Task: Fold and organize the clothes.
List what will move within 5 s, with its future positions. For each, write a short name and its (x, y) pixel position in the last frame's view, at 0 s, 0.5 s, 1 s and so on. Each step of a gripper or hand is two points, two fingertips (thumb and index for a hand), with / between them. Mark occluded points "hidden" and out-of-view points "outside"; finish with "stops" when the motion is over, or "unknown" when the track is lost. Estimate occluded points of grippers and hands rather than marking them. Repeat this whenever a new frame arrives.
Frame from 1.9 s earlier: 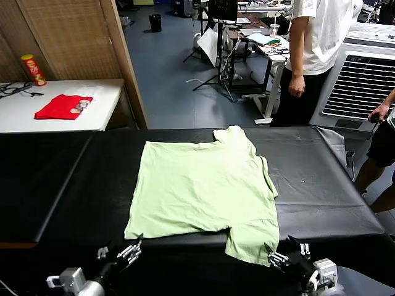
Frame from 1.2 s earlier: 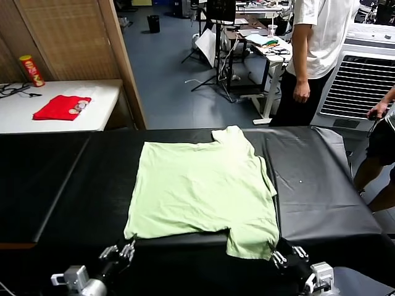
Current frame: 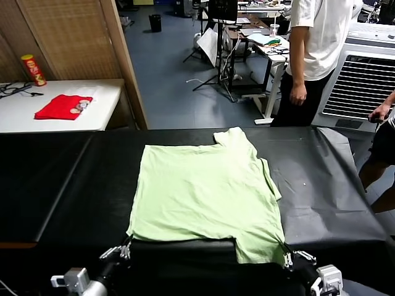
light green shirt: (209, 194) (209, 190) (206, 178) (206, 174) (207, 175) (208, 177) (207, 182) (206, 189) (205, 194) stops
hand of person in white shirt on the left: (305, 100)/(300, 105) (300, 99)/(296, 104) (296, 98)/(292, 102) (295, 97)/(291, 102) (297, 97)/(293, 102) (298, 97)/(295, 102) outside outside outside (373, 21)/(378, 21) (332, 99)/(327, 104)
hand of person in black shorts: (375, 117)/(368, 118) (375, 117)/(369, 118) (374, 116)/(368, 117) (377, 105)/(371, 106) (381, 86)/(376, 89) (385, 67)/(382, 72) outside outside outside outside (384, 78)/(378, 88)
robot's left gripper: (134, 236)/(136, 236) (128, 213)/(130, 213) (133, 189)/(135, 189) (132, 193)/(145, 193) (130, 205)/(152, 205) (137, 208)/(139, 208) (127, 217)/(129, 218) (112, 229)/(135, 231) (127, 185)/(150, 185) (139, 159)/(158, 159) (136, 162)/(154, 161)
robot's right gripper: (281, 238)/(279, 238) (281, 200)/(279, 200) (270, 177)/(268, 177) (282, 187)/(260, 192) (277, 202)/(266, 205) (275, 210)/(274, 210) (280, 229)/(275, 230) (291, 210)/(266, 216) (286, 157)/(264, 160) (266, 146)/(247, 149) (253, 151)/(235, 154)

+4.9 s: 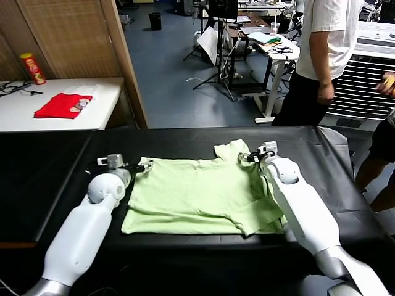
light green shirt: (205, 194) (205, 194) (205, 194) (205, 195) (206, 200) (207, 205) (206, 208) (204, 206) stops
hand of person in white shirt on the left: (333, 99)/(328, 104) (328, 99)/(323, 104) (322, 100)/(318, 105) (317, 100)/(313, 105) (311, 95)/(306, 100) (304, 90)/(300, 95) (299, 84)/(294, 89) (295, 77)/(291, 82) (292, 71)/(287, 75) (288, 67)/(284, 71) (285, 66)/(280, 70)
robot's left gripper: (136, 163)/(155, 161) (142, 163)/(152, 162) (144, 161)/(146, 161) (136, 168)/(138, 168) (135, 189)/(137, 190) (129, 202)/(142, 205) (129, 191)/(151, 192) (136, 193)/(151, 192) (135, 188)/(138, 188) (121, 184)/(138, 185) (119, 202)/(140, 199)
robot's right gripper: (254, 151)/(236, 154) (247, 152)/(237, 153) (246, 145)/(245, 145) (260, 160)/(258, 161) (261, 187)/(259, 188) (273, 189)/(258, 193) (280, 177)/(258, 180) (271, 181)/(258, 182) (262, 183)/(259, 183) (274, 176)/(254, 178) (274, 174)/(251, 177)

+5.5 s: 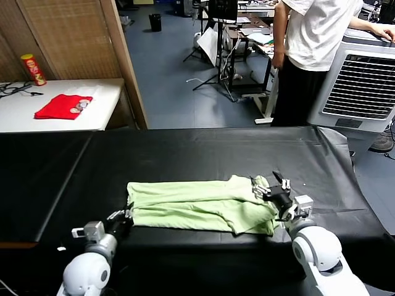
light green shirt: (204, 205) (172, 202) (172, 201) (184, 202) (188, 202) (190, 203) (190, 203) (189, 203) (170, 199) (117, 186) (111, 181)
hand of person in white shirt on the left: (281, 65)/(277, 69) (283, 72)/(278, 78) (286, 69)/(282, 75) (295, 51)/(291, 57) (298, 42)/(300, 49) (297, 41)/(305, 51) (299, 36)/(303, 43) (297, 38)/(298, 44) (298, 39)/(302, 42) (305, 41)/(312, 48) (307, 44)/(314, 53)
robot's left gripper: (134, 204)/(136, 204) (93, 193)/(96, 193) (141, 191)/(143, 191) (196, 191)/(198, 191) (212, 189)/(214, 189) (187, 183)/(208, 182) (151, 188)/(172, 187) (155, 197)/(171, 189) (153, 192)/(155, 191) (92, 174)/(95, 174) (96, 157)/(98, 157)
robot's right gripper: (273, 172)/(251, 176) (272, 173)/(249, 176) (276, 178)/(253, 182) (274, 181)/(251, 184) (268, 179)/(245, 183) (241, 179)/(220, 186) (237, 182)/(215, 190) (240, 170)/(217, 176) (246, 168)/(222, 174) (248, 169)/(224, 174) (249, 172)/(226, 178)

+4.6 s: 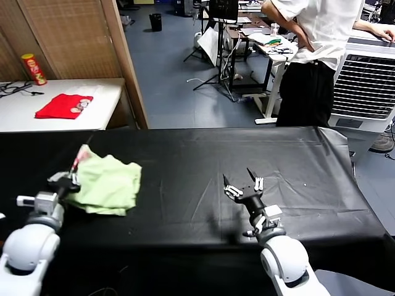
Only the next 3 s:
light green shirt: (104, 183) (113, 181) (156, 188) (165, 192) (165, 192) (172, 191) (179, 189)
robot's left gripper: (81, 167)/(84, 168) (109, 159)/(112, 159) (180, 174)/(184, 174) (187, 176)/(211, 180) (159, 182)/(183, 185) (145, 191)/(170, 193) (137, 199)/(162, 201)
robot's right gripper: (247, 169)/(224, 175) (251, 173)/(227, 178) (249, 176)/(226, 181) (227, 190)/(207, 194) (207, 193)/(194, 193) (215, 174)/(212, 175) (264, 193)/(240, 199)

